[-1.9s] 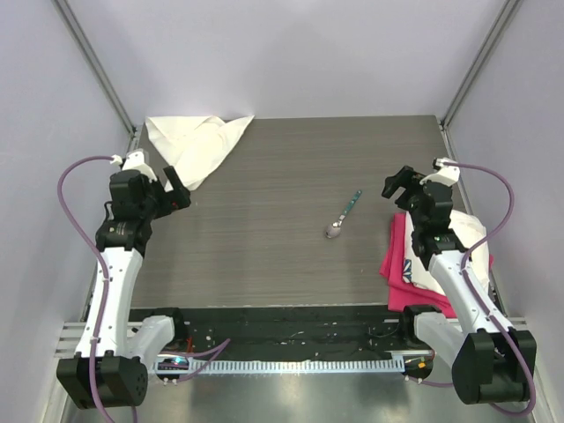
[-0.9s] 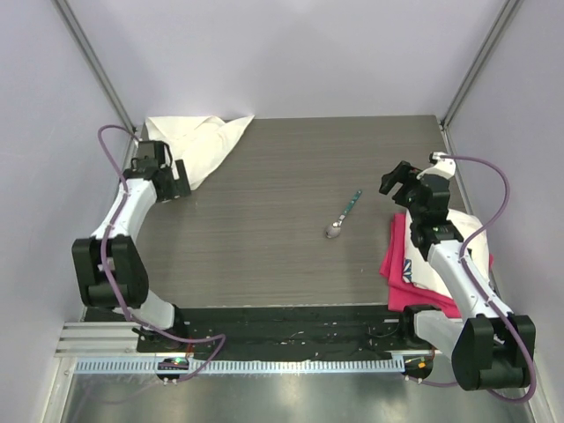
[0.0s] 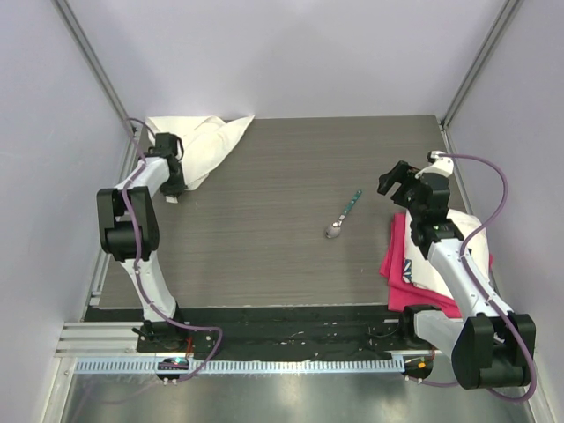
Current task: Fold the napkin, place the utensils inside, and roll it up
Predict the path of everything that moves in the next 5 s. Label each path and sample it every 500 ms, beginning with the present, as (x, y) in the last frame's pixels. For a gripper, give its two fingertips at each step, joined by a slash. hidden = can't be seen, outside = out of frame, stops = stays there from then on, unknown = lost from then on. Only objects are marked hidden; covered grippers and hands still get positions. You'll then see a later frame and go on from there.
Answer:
white cloth napkin: (194, 148) (208, 159) (231, 181) (236, 194) (236, 194) (236, 194) (236, 194) (236, 194) (234, 194) (225, 200) (211, 211)
robot's left gripper: (176, 195)/(177, 195) (219, 216)/(219, 216) (273, 251)/(274, 251) (244, 221)/(275, 220) (194, 203)/(226, 204) (180, 193)/(213, 192) (176, 201)/(208, 198) (175, 206)/(207, 202) (185, 220)/(215, 211) (162, 239)/(184, 217) (162, 258)/(180, 233)
robot's right gripper: (382, 177)/(407, 187) (364, 182)/(387, 189) (328, 197)/(350, 199) (311, 185)/(333, 187) (292, 165)/(310, 165) (288, 162)/(305, 162) (285, 156)/(300, 156) (285, 155)/(291, 155) (281, 162)/(281, 162) (213, 197)/(213, 197) (195, 239)/(209, 231)

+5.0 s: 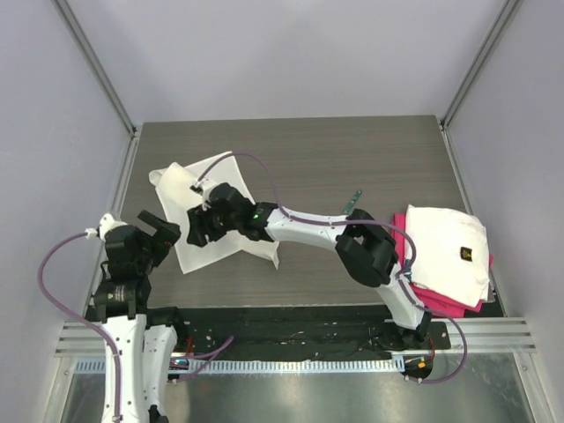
white cloth napkin: (211, 211) (211, 211) (211, 211) (211, 211) (211, 210) (211, 205) (208, 213) (207, 216) (206, 211) (206, 188) (229, 171)
robot's left gripper: (157, 249)/(176, 224) (170, 272)/(182, 250) (173, 271)/(182, 257) (179, 267)/(187, 258) (192, 257)/(192, 257) (156, 207)/(156, 207) (128, 213)/(128, 212) (127, 214)/(127, 213) (128, 213)/(128, 213) (111, 136)/(111, 136) (77, 95)/(77, 95)
robot's right gripper: (189, 240)/(202, 231) (245, 229)/(261, 221) (266, 227)/(282, 221) (265, 227)/(281, 222) (268, 232)/(285, 226) (270, 251)/(286, 244) (267, 266)/(283, 258) (269, 269)/(284, 263) (270, 265)/(270, 265) (285, 159)/(285, 159) (342, 92)/(342, 92)

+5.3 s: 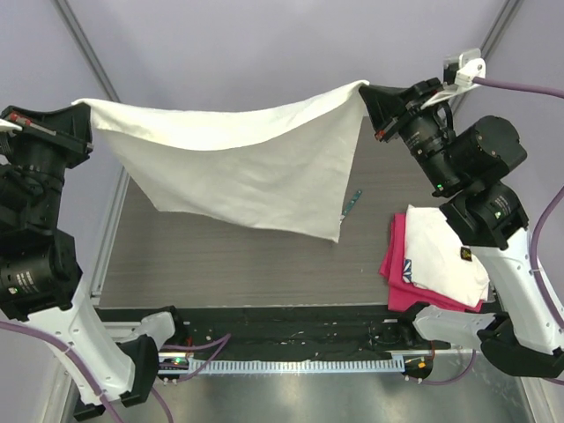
white cloth napkin: (242, 162) (252, 180) (247, 154) (249, 193) (243, 214) (238, 211) stops
robot's left gripper: (86, 100)/(86, 100) (126, 128)/(126, 128) (108, 138)/(108, 137) (116, 129)/(116, 128) (146, 169)/(166, 153) (138, 163)/(166, 145) (191, 193)/(223, 187) (296, 233)/(315, 240) (325, 242)/(338, 247) (328, 247)/(338, 251) (329, 248)/(334, 250)
robot's right gripper: (362, 85)/(362, 85) (337, 105)/(337, 105) (377, 104)/(377, 104) (348, 89)/(348, 89) (286, 121)/(305, 121) (298, 150)/(318, 152) (322, 157)/(345, 160) (371, 144)/(395, 152) (378, 151)/(402, 160) stops

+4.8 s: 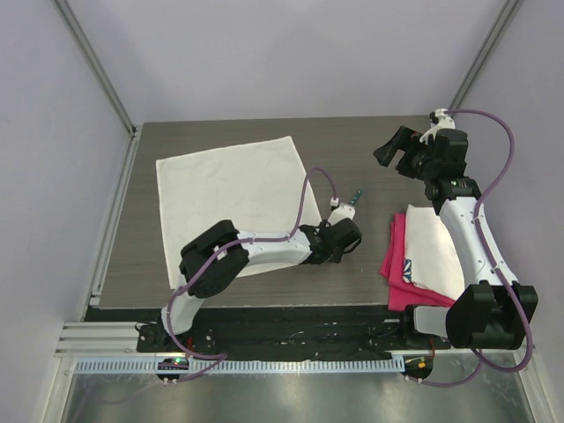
white cloth napkin: (238, 211) (238, 211) (230, 209) (218, 204) (211, 201) (206, 197) (201, 193) (198, 190) (193, 184) stops
robot's left gripper: (327, 248)/(336, 251) (330, 249)/(331, 249) (291, 207)/(292, 207) (217, 192)/(218, 192) (188, 176)/(188, 176) (170, 170)/(170, 170) (162, 162)/(162, 162) (159, 157)/(159, 157) (152, 142)/(152, 142) (147, 137)/(148, 137) (149, 143)/(149, 142)

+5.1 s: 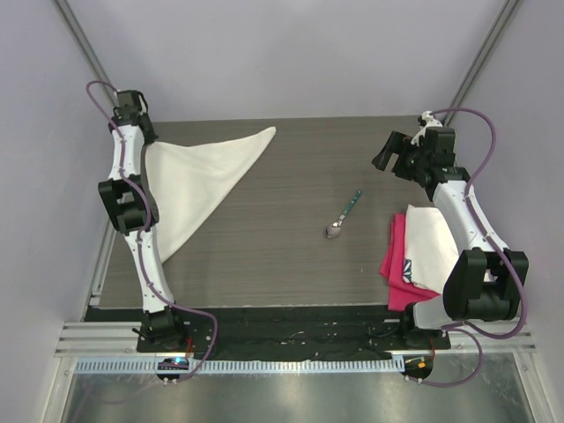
white cloth napkin: (190, 182) (191, 182) (191, 182) (191, 182) (205, 195) (230, 216) (234, 219) stops
robot's left gripper: (149, 143)/(149, 142) (139, 148)/(158, 142) (164, 147)/(189, 133) (217, 185)/(240, 174) (233, 196)/(255, 185) (256, 225)/(279, 217) (235, 201)/(261, 193) (212, 212)/(237, 201) (208, 222)/(232, 209) (205, 203)/(230, 190) (212, 202)/(236, 190)
robot's right gripper: (374, 161)/(399, 169) (368, 161)/(391, 170) (309, 160)/(328, 164) (304, 169)/(323, 174) (302, 174)/(320, 179) (308, 183)/(326, 190) (317, 183)/(336, 190) (332, 186)/(340, 189) (344, 187)/(344, 187) (337, 180)/(349, 186) (291, 166)/(306, 168)

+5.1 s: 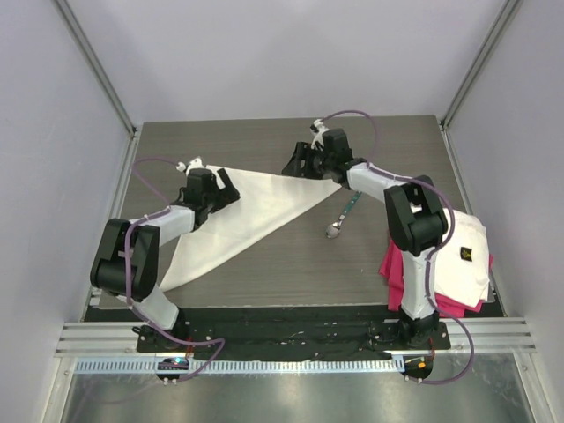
robot's left gripper: (214, 204)/(237, 191) (214, 209)/(236, 196) (215, 197)/(238, 183) (182, 150)/(213, 138) (183, 193)/(215, 188) (191, 191)/(222, 186) stops
robot's right gripper: (284, 172)/(298, 173) (284, 179)/(298, 182) (284, 173)/(298, 175) (307, 142)/(325, 144) (345, 209)/(362, 213) (344, 212)/(359, 216) (342, 207)/(356, 212) (338, 205)/(352, 211) (335, 203)/(347, 208) (341, 205)/(342, 205) (326, 204)/(328, 205)

